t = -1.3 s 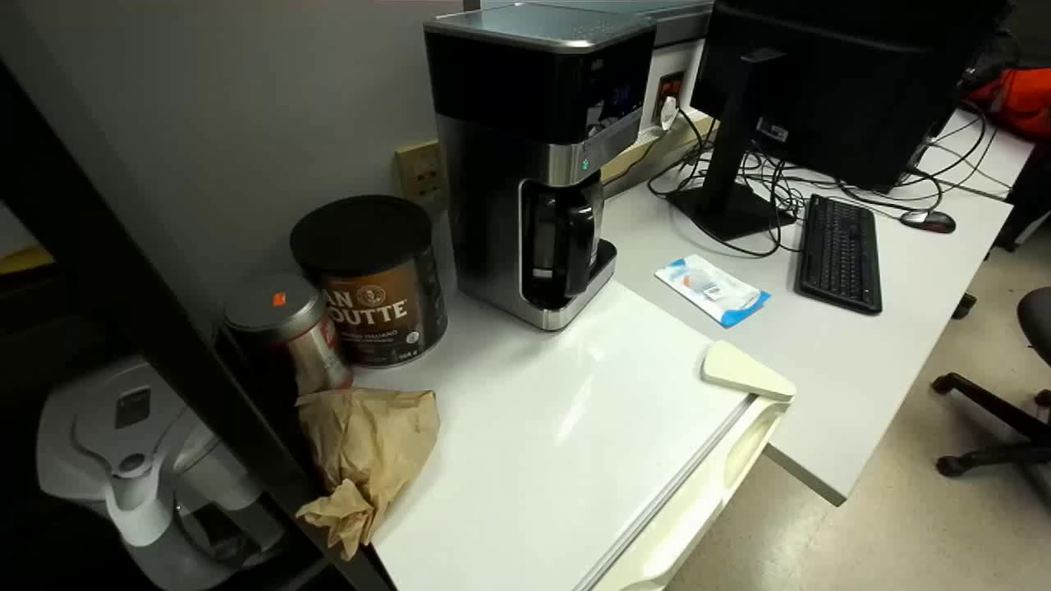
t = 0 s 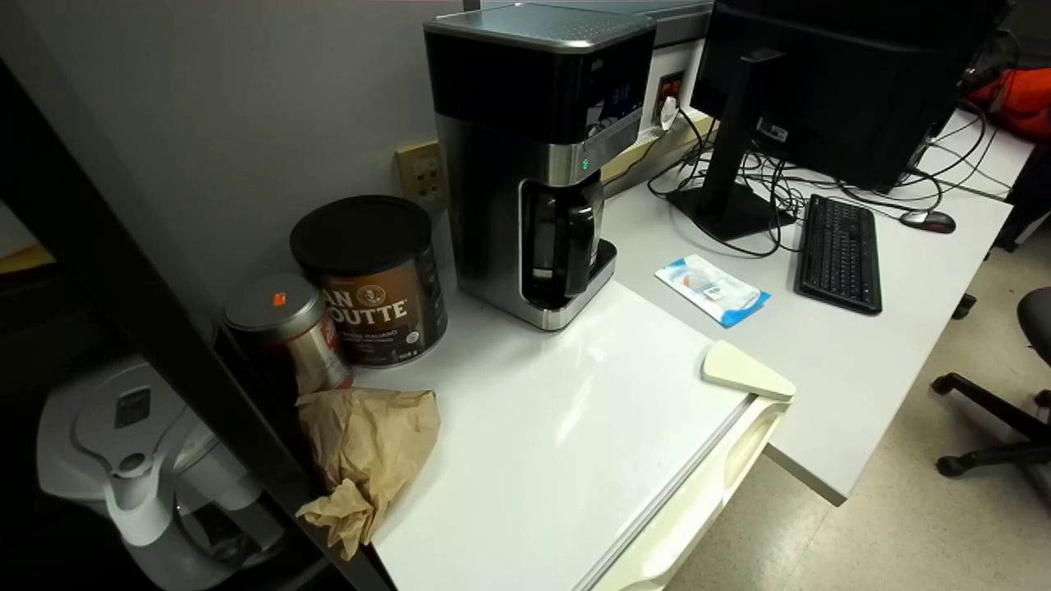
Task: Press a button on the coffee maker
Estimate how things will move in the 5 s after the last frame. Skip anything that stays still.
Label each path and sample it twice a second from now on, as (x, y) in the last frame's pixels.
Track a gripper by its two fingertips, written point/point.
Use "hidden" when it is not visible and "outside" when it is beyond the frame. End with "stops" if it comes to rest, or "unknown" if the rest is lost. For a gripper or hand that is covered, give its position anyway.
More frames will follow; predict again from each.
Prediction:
gripper: outside outside outside/(1030, 107) (907, 36)/(881, 121) (792, 87)/(786, 125) (721, 106)/(721, 107) (676, 117)/(676, 118) (644, 120)/(644, 121) (641, 119)/(641, 120) (641, 131)/(641, 132) (678, 152)/(678, 153)

